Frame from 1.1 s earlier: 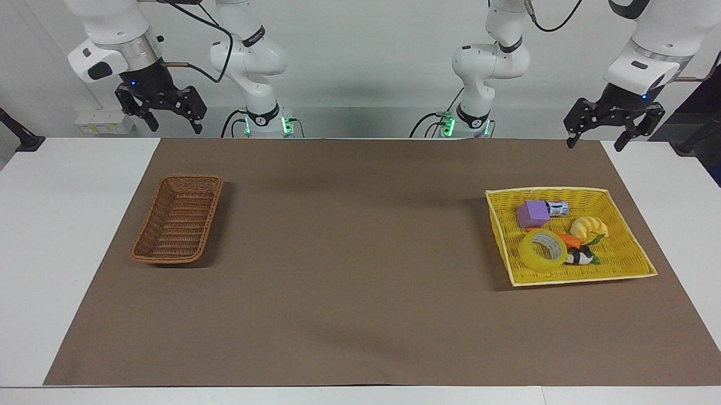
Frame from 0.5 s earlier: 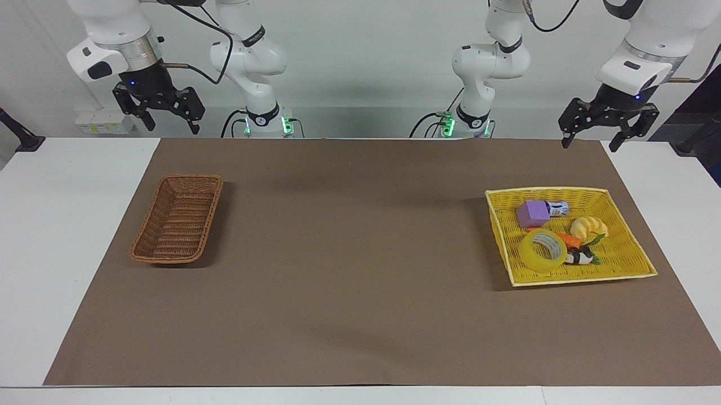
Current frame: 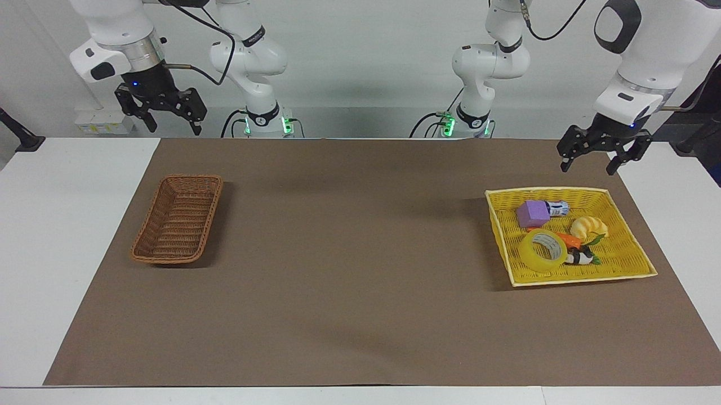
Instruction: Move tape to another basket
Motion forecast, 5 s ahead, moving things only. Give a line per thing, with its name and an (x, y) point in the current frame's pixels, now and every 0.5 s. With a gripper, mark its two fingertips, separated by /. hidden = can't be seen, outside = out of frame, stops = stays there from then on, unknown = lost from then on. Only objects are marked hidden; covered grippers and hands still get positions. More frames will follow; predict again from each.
yellow tape roll: (542, 249) (542, 249) (542, 249) (541, 248) (538, 246) (505, 238) (431, 221) (384, 208) (367, 203) stops
robot's left gripper: (567, 169)/(609, 172) (563, 208)/(601, 208) (556, 240)/(590, 241) (546, 247)/(573, 247) (557, 252)/(564, 252) (522, 239)/(530, 239) (439, 226)/(447, 227) (391, 212)/(398, 214) (380, 208)/(387, 210) (379, 208)/(386, 210) (383, 209)/(403, 213)
robot's right gripper: (155, 129)/(196, 132) (157, 129)/(198, 133) (153, 128)/(193, 132) (155, 129)/(195, 133) (158, 131)/(197, 134) (190, 145)/(228, 145) (248, 170)/(281, 164) (327, 193)/(354, 183) (343, 210)/(366, 203) (358, 208)/(364, 207) (362, 207)/(362, 207)

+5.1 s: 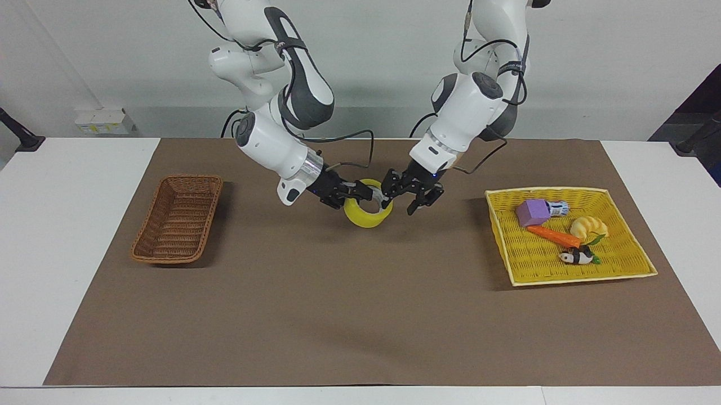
yellow tape roll: (367, 204) (345, 211) (311, 214) (261, 203) (204, 194) (178, 200) (181, 208) (181, 213) stops
robot's left gripper: (385, 208)/(407, 214) (436, 215)/(468, 219) (511, 211)/(548, 214) (553, 169)/(593, 174) (561, 157)/(603, 160) stops
robot's right gripper: (362, 207)/(362, 207) (343, 213)/(343, 213) (307, 221)/(307, 221) (255, 204)/(255, 204) (189, 194)/(189, 194) (167, 204)/(173, 203) (155, 203)/(185, 202) (143, 208)/(177, 207) (152, 201)/(189, 204) (155, 162)/(195, 166) (150, 146)/(190, 150)

